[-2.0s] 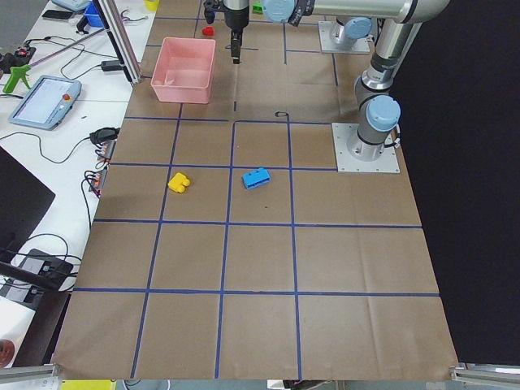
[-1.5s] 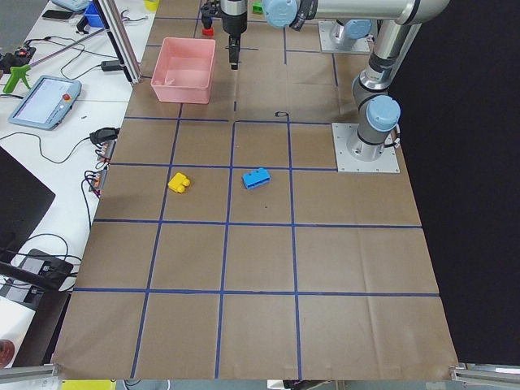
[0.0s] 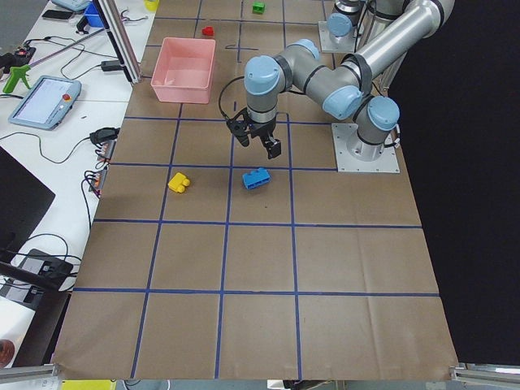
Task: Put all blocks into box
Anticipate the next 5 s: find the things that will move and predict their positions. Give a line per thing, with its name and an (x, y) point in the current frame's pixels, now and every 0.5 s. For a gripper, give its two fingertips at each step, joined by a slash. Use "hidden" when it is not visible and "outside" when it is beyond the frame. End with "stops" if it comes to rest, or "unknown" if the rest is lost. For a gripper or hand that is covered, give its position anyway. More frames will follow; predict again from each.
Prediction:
blue block: (256, 178) (256, 178) (256, 178) (256, 178) (256, 178) (256, 178) (256, 178) (256, 178) (251, 173) (239, 159) (225, 137)
robot's left gripper: (270, 158)/(255, 139) (268, 169)/(254, 151) (262, 179)/(249, 161) (250, 182)/(239, 165) (254, 184)/(242, 167) (258, 185)/(246, 169) (257, 187)/(246, 171) (256, 186)/(248, 173) (256, 185)/(248, 174) (247, 177)/(239, 166) (219, 144)/(213, 131)
robot's right gripper: outside outside outside outside (257, 2)/outside (258, 6)/outside (258, 9)/(262, 2) (258, 10)/(262, 2) (259, 9)/(262, 4) (260, 4)/outside outside

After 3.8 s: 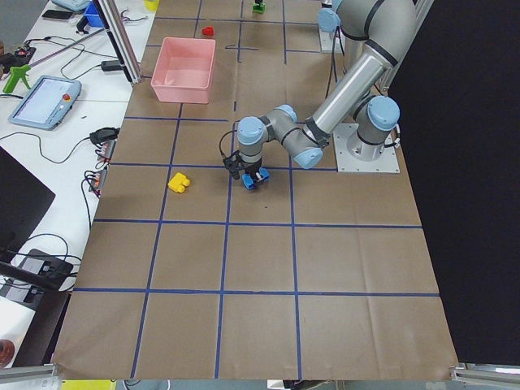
blue block: (255, 178) (243, 164) (231, 149) (214, 113) (197, 76) (186, 56) (187, 70) (188, 85) (188, 85) hidden hidden
robot's left gripper: (256, 185)/(248, 174) (252, 181)/(244, 170) (230, 159)/(223, 146) (198, 115)/(196, 102) (181, 70)/(182, 59) (183, 62)/(183, 51) (184, 71)/(183, 61) (179, 64)/(178, 49) (168, 86)/(164, 69) (166, 135)/(161, 116) (165, 153)/(159, 132)
robot's right gripper: (259, 9)/(262, 4) (260, 8)/(262, 3) outside outside outside outside (216, 8)/(217, 4) (204, 10)/(205, 6) (191, 29)/(193, 24) (191, 39)/(193, 32) (192, 28)/(193, 19)

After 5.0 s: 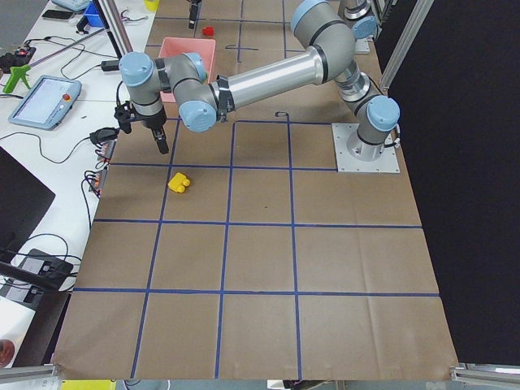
yellow block: (179, 183) (179, 183) (179, 183) (179, 183) (179, 183) (179, 183) (178, 183) (176, 183) (175, 183) (169, 164) (167, 143)
red block: (208, 31) (208, 31) (208, 31) (208, 31) (208, 31) (208, 31) (207, 24) (206, 14) (206, 3) (199, 22) (195, 35)
robot's left gripper: (165, 153)/(159, 132) (172, 162)/(155, 147) (185, 176)/(165, 165) (190, 184)/(171, 173) (188, 189)/(169, 179) (188, 187)/(169, 178) (189, 188)/(171, 179) (186, 186)/(173, 180) (184, 185)/(172, 179) (176, 171)/(163, 164) (178, 145)/(165, 136)
robot's right gripper: (192, 28)/(193, 19) outside (216, 5)/outside (210, 20)/(212, 9) (208, 33)/(208, 23) (211, 35)/(210, 25) (212, 35)/(211, 29) (208, 27)/(207, 24) (210, 7)/(210, 4) (208, 24)/(209, 22) (195, 42)/(197, 40)

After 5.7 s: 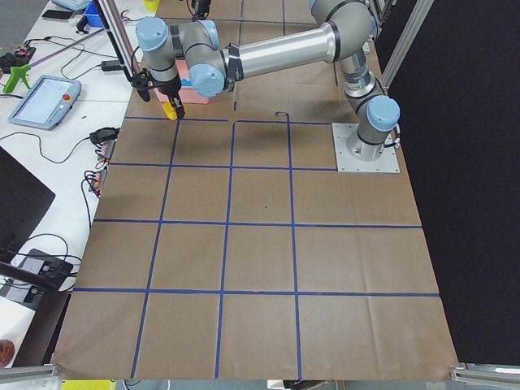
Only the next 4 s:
yellow block: (171, 110) (178, 92) (184, 74) (187, 67) (184, 83) stops
robot's left gripper: (181, 117)/(175, 105) (186, 93)/(184, 82) (193, 69)/(191, 59) (190, 74)/(189, 65) (182, 73)/(180, 62) (179, 57)/(177, 43) (198, 53)/(198, 40) (219, 61)/(223, 47) (227, 61)/(230, 46)
robot's right gripper: (194, 40)/(198, 34) (214, 20)/(216, 11) outside outside outside stops

